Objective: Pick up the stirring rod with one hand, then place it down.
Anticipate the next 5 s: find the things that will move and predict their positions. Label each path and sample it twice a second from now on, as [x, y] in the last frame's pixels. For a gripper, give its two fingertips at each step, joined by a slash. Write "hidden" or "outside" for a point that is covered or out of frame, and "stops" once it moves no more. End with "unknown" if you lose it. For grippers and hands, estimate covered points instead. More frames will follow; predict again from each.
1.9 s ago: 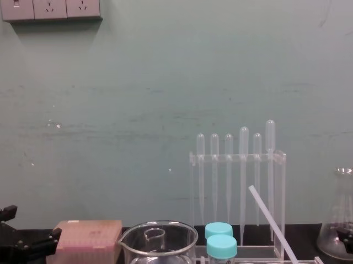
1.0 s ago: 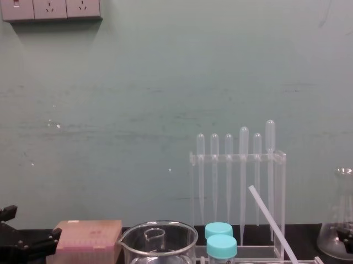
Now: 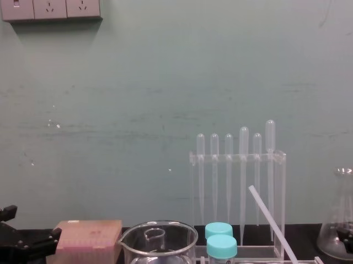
white stirring rod: [290, 253] [290, 253] [290, 253] [290, 253] [290, 253] [290, 253] [291, 253] [294, 252] [290, 201] [297, 158] [303, 167]
right black gripper: [339, 232]/[352, 210] [337, 226]/[352, 202] [290, 184]/[327, 150] [253, 206]/[282, 186] [243, 222]/[269, 207] [245, 219]/[266, 208] [251, 217]/[263, 210] [257, 215]/[262, 211] [261, 153]/[265, 151] [273, 113]/[280, 108] [280, 124]/[287, 118]

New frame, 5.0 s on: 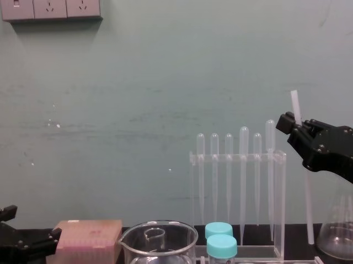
white stirring rod: [303, 167] [302, 166] [302, 165] [302, 165] [302, 165] [302, 165] [302, 165] [302, 165] [300, 166] [298, 178] [293, 192]
right black gripper: [280, 124]/[287, 118] [279, 122]/[286, 116] [278, 122]/[286, 116] [278, 122]/[286, 116] [278, 122]/[286, 116] [278, 122]/[286, 116] [278, 122]/[286, 116] [278, 122]/[286, 116] [274, 121]/[281, 115] [269, 132]/[276, 126] [263, 145]/[270, 139]

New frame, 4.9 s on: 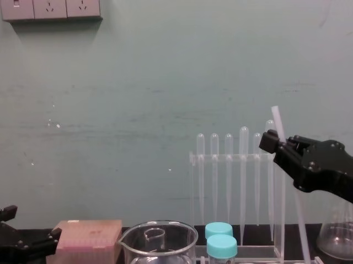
white stirring rod: [293, 189] [293, 200] [291, 217] [288, 237] [288, 248] [289, 252] stops
right black gripper: [263, 142]/[270, 136] [262, 153]/[269, 147] [257, 172]/[264, 166] [252, 194]/[258, 188] [247, 200]/[257, 192] [241, 202]/[260, 188] [242, 203]/[270, 183] [284, 185]/[314, 164] [319, 170]/[352, 148] [320, 177]/[352, 156] [320, 182]/[352, 162]

